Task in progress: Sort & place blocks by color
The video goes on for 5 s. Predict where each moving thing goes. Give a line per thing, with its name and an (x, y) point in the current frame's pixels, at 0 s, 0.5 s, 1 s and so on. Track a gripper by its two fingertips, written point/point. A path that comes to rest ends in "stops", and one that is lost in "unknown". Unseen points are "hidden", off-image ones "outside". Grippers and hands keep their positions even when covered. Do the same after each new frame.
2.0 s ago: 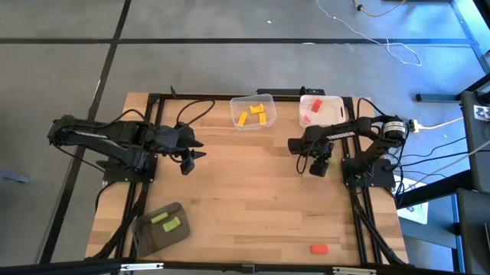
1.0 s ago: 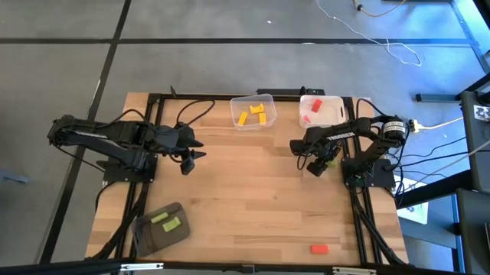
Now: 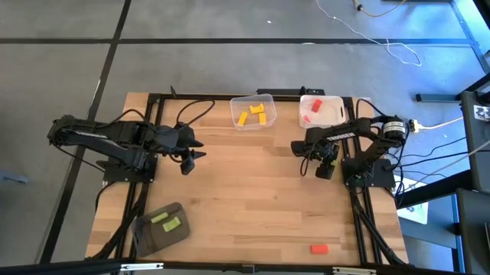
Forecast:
robot's right gripper: (333, 168)/(336, 158) (329, 169)/(332, 159) (329, 167)/(331, 161) (319, 164)/(320, 161) (312, 161)/(314, 158) (312, 157)/(314, 154) (319, 160)/(322, 154) (335, 166)/(339, 159) (333, 164)/(336, 157) (330, 166)/(334, 159) (337, 168)/(341, 162)

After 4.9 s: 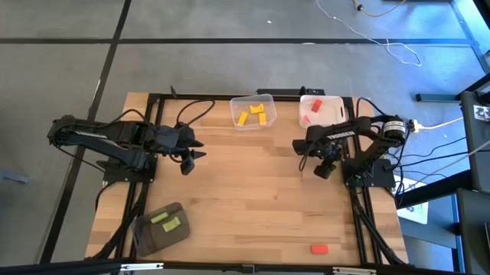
small green block: (333, 163) hidden hidden hidden hidden hidden hidden hidden hidden hidden (241, 142)
robot's left gripper: (204, 146)/(206, 154) (204, 146)/(206, 153) (204, 146)/(206, 153) (204, 146)/(206, 153) (204, 146)/(206, 154) (204, 146)/(206, 154) (210, 143)/(212, 151) (214, 135)/(218, 137) (232, 137)/(236, 138) (236, 135)/(240, 137) (237, 142)/(238, 149)
robot's right gripper: (335, 168)/(339, 161) (329, 167)/(333, 160) (326, 167)/(329, 160) (325, 166)/(328, 160) (315, 166)/(317, 161) (289, 157)/(291, 152) (261, 151)/(263, 145) (254, 141)/(256, 135) (247, 143)/(249, 136) (241, 146)/(242, 139) (239, 146)/(240, 138)

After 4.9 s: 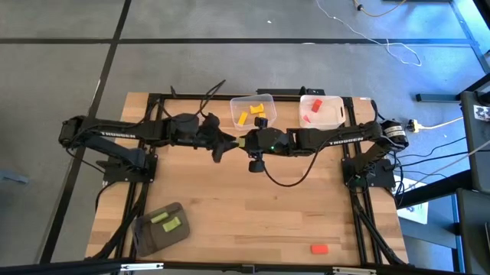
small green block: (241, 142) (241, 142) (241, 142) (241, 142) (242, 143) (242, 143) (236, 145) (208, 165) (173, 214) hidden hidden
robot's left gripper: (237, 139)/(239, 144) (235, 137)/(236, 147) (238, 138)/(238, 148) (240, 136)/(240, 146) (242, 139)/(242, 148) (243, 140)/(243, 147) (237, 137)/(237, 144) (213, 161)/(212, 168) (168, 214)/(167, 220) (167, 225)/(166, 231) (166, 228)/(165, 238)
robot's right gripper: (239, 146)/(240, 138) (239, 146)/(240, 138) (239, 146)/(240, 138) (239, 146)/(240, 138) (239, 147)/(240, 140) (239, 148)/(240, 139) (243, 145)/(244, 135) (264, 147)/(265, 138) (266, 160)/(266, 150) (266, 167)/(267, 157) (268, 168)/(268, 159)

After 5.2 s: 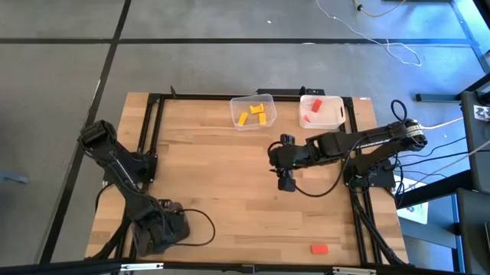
robot's left gripper: (166, 228)/(165, 238) (171, 212)/(170, 222) (174, 200)/(173, 210) (175, 199)/(172, 210) (177, 196)/(175, 207) (178, 196)/(176, 207) stops
robot's right gripper: (270, 171)/(270, 161) (297, 188)/(297, 179) (308, 235)/(306, 225) (314, 255)/(311, 245) (315, 256)/(313, 246) (316, 256)/(314, 246) (318, 253)/(317, 243) (317, 257)/(315, 247) (316, 257)/(314, 247) (314, 252)/(313, 244) (312, 229)/(312, 223)

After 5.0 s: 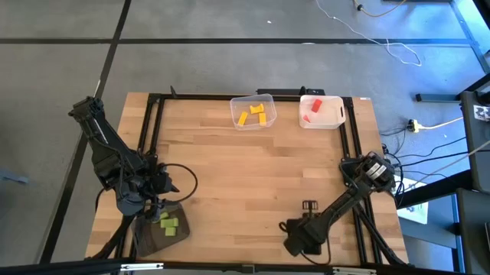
robot's left gripper: (180, 193)/(178, 204) (181, 190)/(180, 201) (186, 182)/(186, 193) (191, 174)/(191, 184) (193, 169)/(194, 179) (195, 165)/(197, 174) (195, 162)/(198, 172) (192, 160)/(195, 169) (183, 152)/(185, 162) (174, 140)/(174, 141) (160, 126)/(160, 126)
robot's right gripper: (312, 229)/(312, 223) (312, 200)/(313, 194) (304, 166)/(305, 161) (309, 126)/(312, 121) (317, 108)/(320, 103) (314, 116)/(317, 111) (314, 122)/(318, 116) (317, 115)/(321, 109) (302, 112)/(303, 112) (284, 136)/(284, 136) (305, 145)/(305, 145)

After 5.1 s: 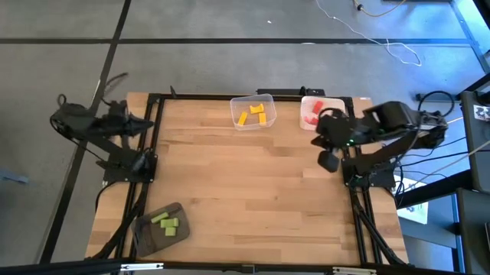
robot's left gripper: (156, 124)/(156, 124) (140, 119)/(140, 119) (139, 120)/(139, 120) (147, 130)/(147, 130) (168, 148)/(168, 148) (181, 159)/(181, 159) (189, 167)/(189, 167) (191, 172)/(191, 172) stops
robot's right gripper: (311, 143)/(311, 143) (319, 152)/(319, 152) (325, 152)/(325, 152) (333, 146)/(333, 146) (322, 155)/(322, 155) (313, 168)/(313, 168) (313, 173)/(313, 173) stops

